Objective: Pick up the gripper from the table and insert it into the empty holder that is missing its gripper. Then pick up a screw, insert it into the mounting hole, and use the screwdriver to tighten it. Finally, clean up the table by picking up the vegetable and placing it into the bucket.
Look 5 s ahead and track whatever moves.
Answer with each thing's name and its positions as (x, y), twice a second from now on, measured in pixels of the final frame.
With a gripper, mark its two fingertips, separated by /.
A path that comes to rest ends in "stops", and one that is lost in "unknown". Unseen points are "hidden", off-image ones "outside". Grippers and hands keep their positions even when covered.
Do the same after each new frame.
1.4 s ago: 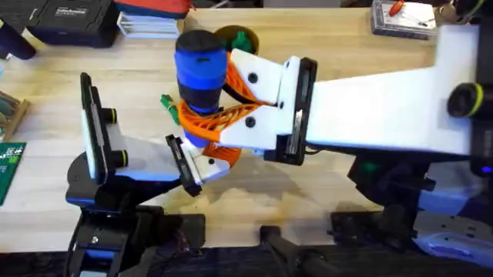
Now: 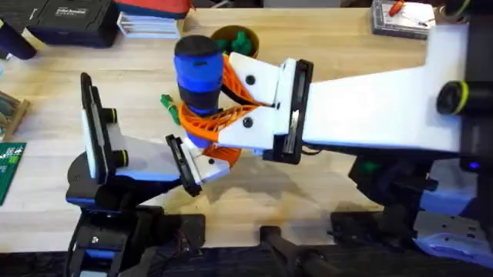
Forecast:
blue and black electric screwdriver: (200, 88) (212, 74) (224, 60) hidden hidden hidden hidden (340, 76) stops
robot's left gripper: (245, 141)/(245, 141) (245, 142)/(245, 142) (245, 142)/(245, 142) (245, 142)/(245, 142) (245, 142)/(245, 142) (245, 142)/(245, 142) (245, 142)/(245, 142) (235, 123)/(256, 162) (198, 95)/(235, 121) (135, 94)/(183, 93) (135, 94)/(175, 78)
robot's right gripper: (181, 90)/(181, 90) (181, 91)/(181, 90) (196, 50)/(196, 50) (233, 28)/(233, 28) (336, 48)/(336, 48) (331, 80)/(332, 77) (324, 95)/(346, 68) (324, 85)/(356, 59) (315, 89)/(347, 65) (313, 79)/(346, 54) (313, 79)/(346, 55)

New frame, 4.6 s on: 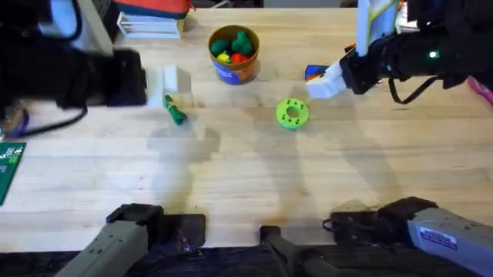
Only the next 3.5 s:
green toy vegetable bundle: (173, 109) (173, 109) (173, 109) (176, 111) (178, 113) (181, 94) (224, 54) (231, 45)
robot's left gripper: (132, 89)/(181, 85) (140, 93)/(178, 73) (157, 114)/(185, 93) (162, 113)/(186, 92) (175, 109)/(179, 105) (185, 94)/(185, 94) (243, 43)/(243, 43) (234, 28)/(234, 28)

